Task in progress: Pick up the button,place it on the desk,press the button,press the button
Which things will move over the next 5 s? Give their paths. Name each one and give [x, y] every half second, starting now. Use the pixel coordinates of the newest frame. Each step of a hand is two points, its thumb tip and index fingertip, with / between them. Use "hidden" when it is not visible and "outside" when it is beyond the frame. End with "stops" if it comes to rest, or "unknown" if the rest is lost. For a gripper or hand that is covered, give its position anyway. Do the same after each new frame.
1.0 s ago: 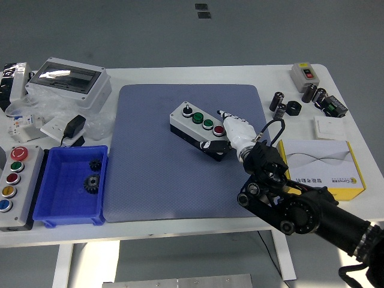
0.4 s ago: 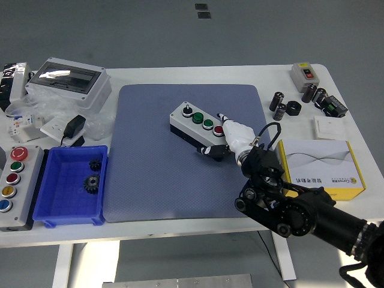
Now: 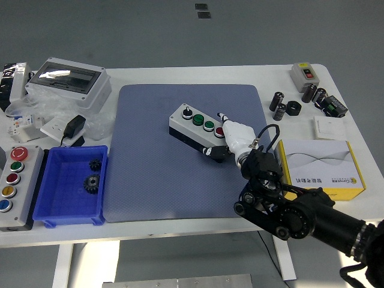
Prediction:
grey button box with selector switch and three buttons: [200, 133] [201, 125] [188, 149] [190, 165] [191, 165] [192, 168] [195, 167] [198, 165] [202, 163] stops
right white and black robot hand: [203, 151]/[218, 114] [204, 144]/[220, 113] [195, 170]/[200, 131] [199, 184]/[199, 145] [200, 184]/[200, 145] [203, 185]/[201, 147] [206, 184]/[201, 145] [207, 180]/[203, 140] [210, 174]/[206, 132] [217, 157]/[215, 114] [229, 145]/[227, 101]

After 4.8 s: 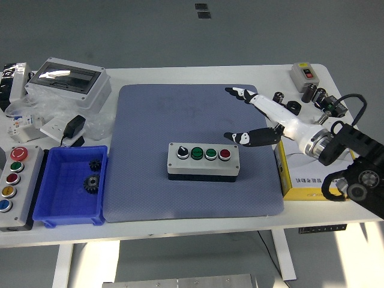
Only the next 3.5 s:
right white and black robot hand: [224, 135]/[225, 89] [236, 159]/[231, 119] [218, 160]/[208, 144] [218, 163]/[210, 152] [216, 151]/[207, 140] [231, 110]/[227, 93] [264, 89]/[281, 65] [269, 91]/[303, 59]

